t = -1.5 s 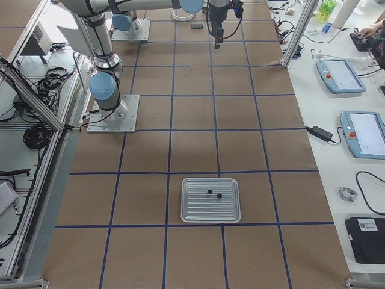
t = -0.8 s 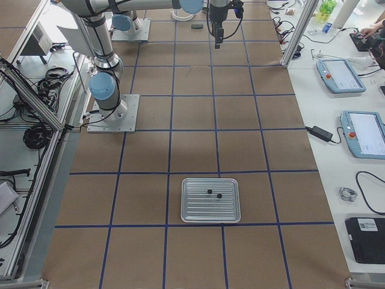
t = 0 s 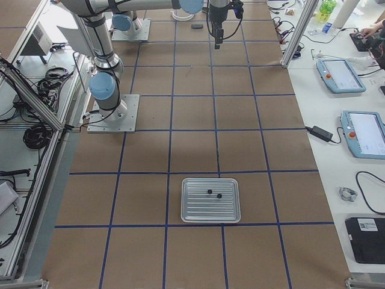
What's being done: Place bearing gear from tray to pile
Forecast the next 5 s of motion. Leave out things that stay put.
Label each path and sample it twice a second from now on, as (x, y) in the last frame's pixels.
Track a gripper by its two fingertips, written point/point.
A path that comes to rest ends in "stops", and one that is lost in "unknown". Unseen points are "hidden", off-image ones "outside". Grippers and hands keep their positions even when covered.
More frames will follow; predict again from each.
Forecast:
robot's right gripper: (214, 37)/(217, 49) (214, 38)/(217, 50) (217, 49)/(219, 61) (222, 84)/(221, 98) (226, 125)/(223, 142) (223, 161)/(221, 179) (223, 180)/(221, 197) (221, 184)/(221, 202) (219, 187)/(220, 201) (219, 189)/(220, 202) (218, 192)/(218, 201)

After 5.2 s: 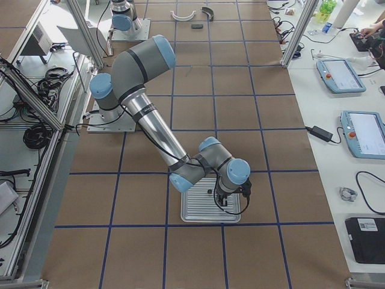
small black bearing gear: (219, 196) (220, 198) (226, 176) (234, 139) (240, 104) (230, 75) (221, 66) (217, 65) stops
robot's left gripper: outside outside outside outside outside outside outside outside outside outside (218, 17)/(220, 24)
robot's right gripper: (218, 193)/(218, 199) (218, 193)/(218, 198) (224, 185)/(225, 190) (240, 139)/(240, 143) (240, 97)/(240, 100) (231, 70)/(231, 73) (221, 64)/(220, 67) (214, 60)/(213, 63) (216, 58)/(215, 65) (228, 64)/(227, 76) (233, 94)/(233, 108)

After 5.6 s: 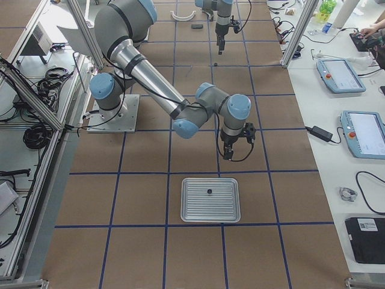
small black bearing gear: (215, 64) (215, 64) (215, 64) (217, 63) (221, 54) (221, 35) hidden hidden hidden hidden hidden
small black bearing gear: (209, 191) (209, 191) (209, 191) (209, 191) (209, 191) (209, 191) (210, 191) (214, 178) (223, 146) (225, 113) (221, 87)
robot's left gripper: (218, 46)/(220, 54) (216, 57)/(217, 65) (215, 60)/(216, 67) (216, 63)/(216, 66) (222, 53)/(222, 55) (222, 31)/(222, 33) (216, 19)/(215, 21) (207, 19)/(207, 20) (203, 20)/(203, 21) (207, 13)/(205, 19) (215, 10)/(214, 17)
robot's right gripper: (224, 142)/(225, 159) (213, 168)/(214, 186) (209, 179)/(211, 196) (211, 182)/(212, 196) (210, 184)/(211, 196) (210, 186)/(211, 196) (209, 189)/(210, 193) (212, 180)/(213, 185) (224, 146)/(225, 151) (227, 110)/(227, 114) (221, 83)/(221, 86)

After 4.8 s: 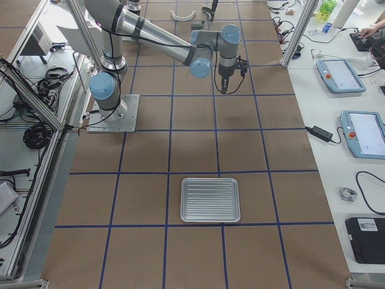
small black bearing gear: (223, 92) (217, 79) (210, 65) (208, 63) stops
robot's left gripper: (212, 11)/(210, 17) (219, 10)/(219, 17) outside/(215, 5) outside outside outside (211, 10)/(211, 17) (212, 37)/(213, 46) (211, 53)/(211, 62) (209, 58)/(210, 67) (207, 59)/(208, 66)
robot's right gripper: (224, 94)/(224, 97) (216, 71)/(215, 73) (211, 62)/(210, 64) (207, 60)/(206, 63) (211, 59)/(209, 66) (220, 66)/(221, 77) (219, 51)/(220, 63) (211, 30)/(214, 42) (211, 32)/(215, 44) (210, 33)/(214, 45) (209, 34)/(212, 46)

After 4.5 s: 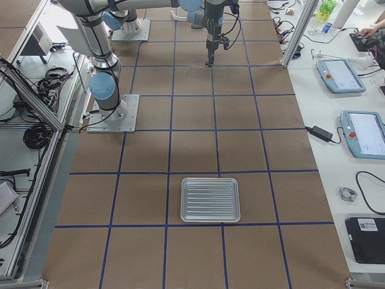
robot's left gripper: (209, 58)/(210, 67) (207, 59)/(208, 66) (206, 60)/(206, 66) (206, 62)/(207, 65) (209, 55)/(210, 57) (205, 38)/(205, 40) (199, 26)/(199, 28) (196, 19)/(196, 21) (195, 20)/(195, 21) (195, 19)/(195, 22) (202, 8)/(200, 14)

